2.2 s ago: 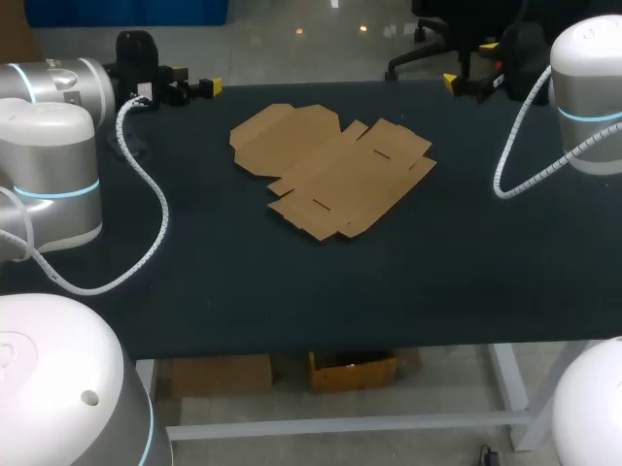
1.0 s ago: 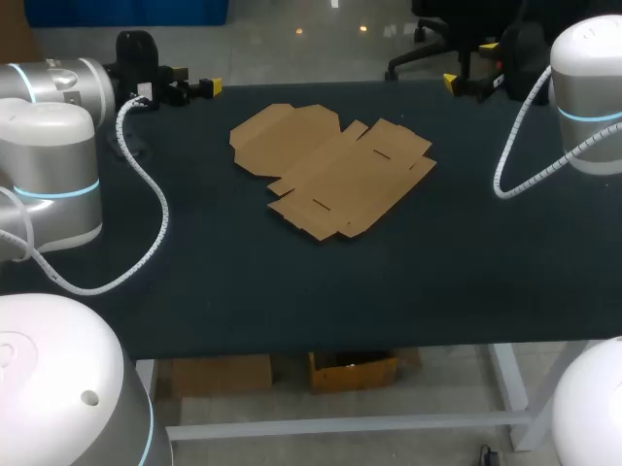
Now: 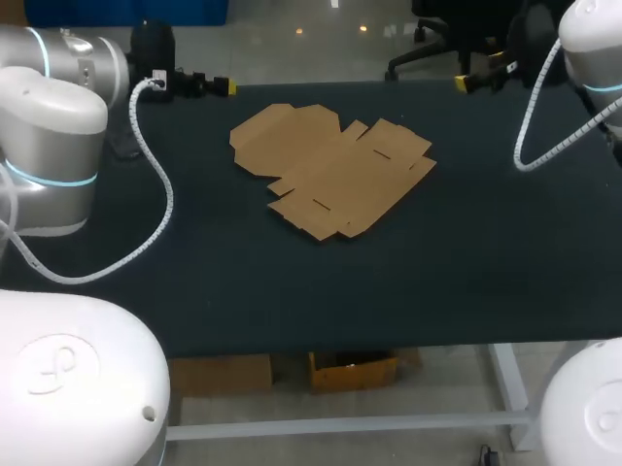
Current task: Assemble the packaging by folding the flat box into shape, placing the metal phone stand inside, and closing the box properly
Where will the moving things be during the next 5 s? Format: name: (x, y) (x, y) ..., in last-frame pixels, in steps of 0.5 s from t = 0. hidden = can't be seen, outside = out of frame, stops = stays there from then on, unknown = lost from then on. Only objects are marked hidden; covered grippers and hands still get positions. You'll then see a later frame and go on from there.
robot's left gripper: (210, 82) (215, 96) (219, 117) (217, 119) (227, 134) (237, 146) (239, 159) stops
robot's right gripper: (480, 70) (484, 86) (487, 107) (489, 107) (488, 113) (484, 120) (474, 125) (462, 123) (451, 124) (441, 129) (431, 133)

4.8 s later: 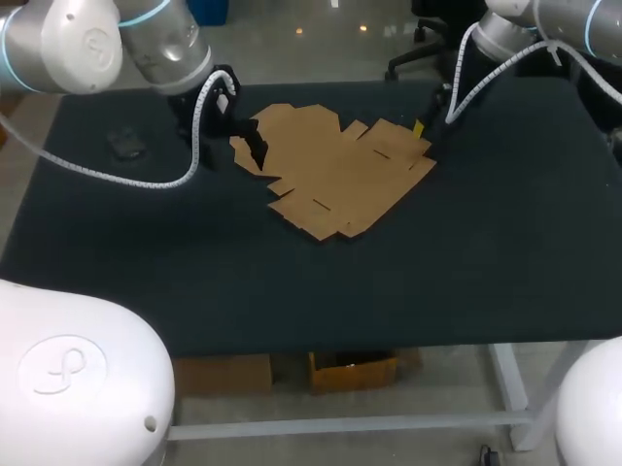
robot's left gripper: (236, 160) (236, 162) (233, 163) (230, 166) (228, 167) stops
robot's right gripper: (434, 131) (428, 137) (416, 138) (416, 139) (418, 139) (424, 147) (421, 150) (424, 145) (426, 144) (432, 153) (437, 162)

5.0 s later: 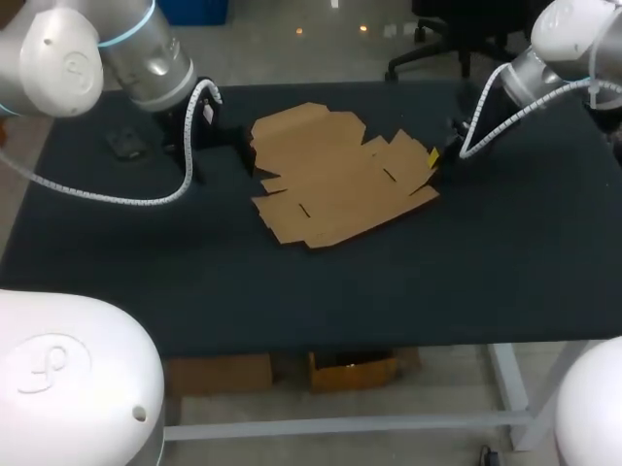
robot's left gripper: (225, 171) (225, 171) (226, 171) (224, 171) (227, 169) (235, 181) (243, 196) (247, 200) (248, 206) (251, 205) (256, 204)
robot's right gripper: (437, 162) (444, 171) (451, 165) (452, 152) (449, 150) (445, 145) (460, 144) (467, 147) (470, 151) (472, 149) (477, 154)

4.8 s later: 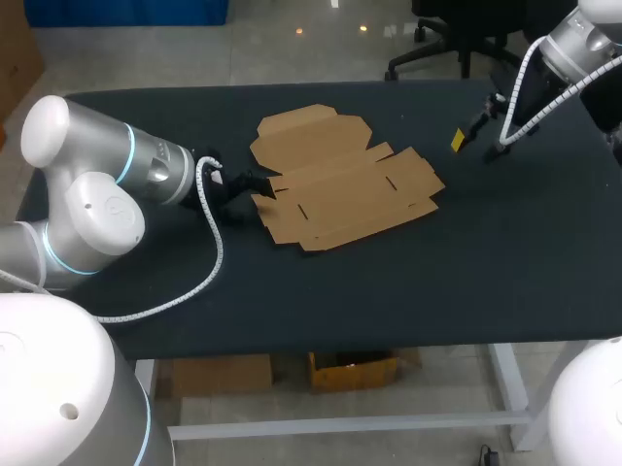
flat brown cardboard box: (342, 181) (342, 181) (342, 181) (342, 181) (345, 183) (349, 192) (352, 205) (354, 215) (355, 220) stops
robot's left gripper: (254, 205) (258, 203) (262, 204) (267, 205) (268, 205) (270, 207) (269, 212) (271, 220) stops
robot's right gripper: (475, 150) (479, 157) (479, 158) (481, 158) (482, 159) (481, 159) (485, 165) (490, 175) (495, 180) (499, 182) (500, 182)

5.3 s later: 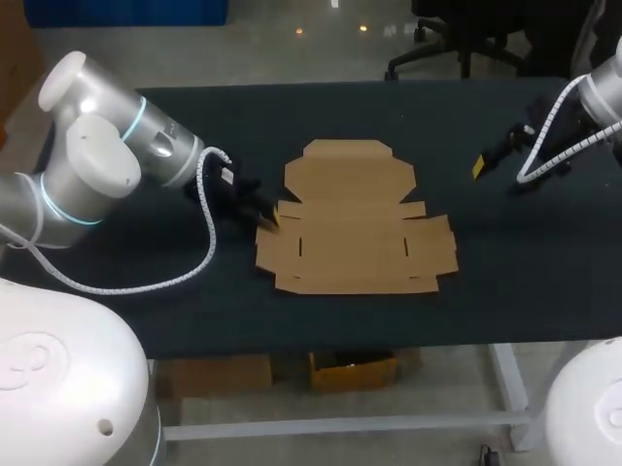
robot's left gripper: (268, 222) (268, 225) (267, 226) (267, 231) (264, 232) (262, 227) (250, 213) (235, 191) (234, 189) (234, 187) (237, 182)

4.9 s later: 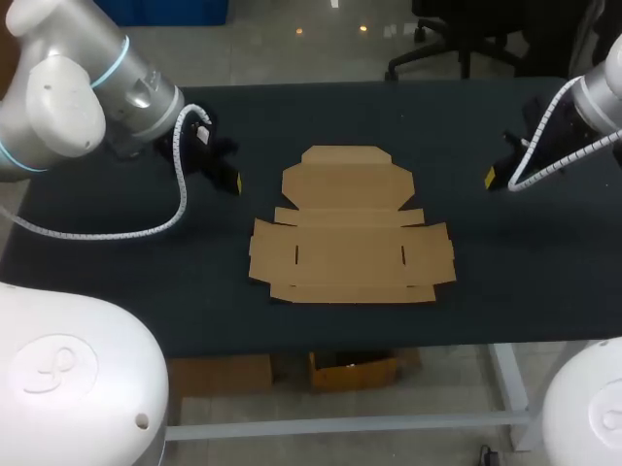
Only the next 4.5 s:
robot's left gripper: (234, 185) (241, 187) (245, 193) (250, 195) (252, 195) (253, 194) (254, 198) (256, 200) stops
robot's right gripper: (495, 183) (489, 186) (484, 201) (473, 196) (467, 199) (465, 201) (463, 207) (457, 210) (455, 210) (450, 211)

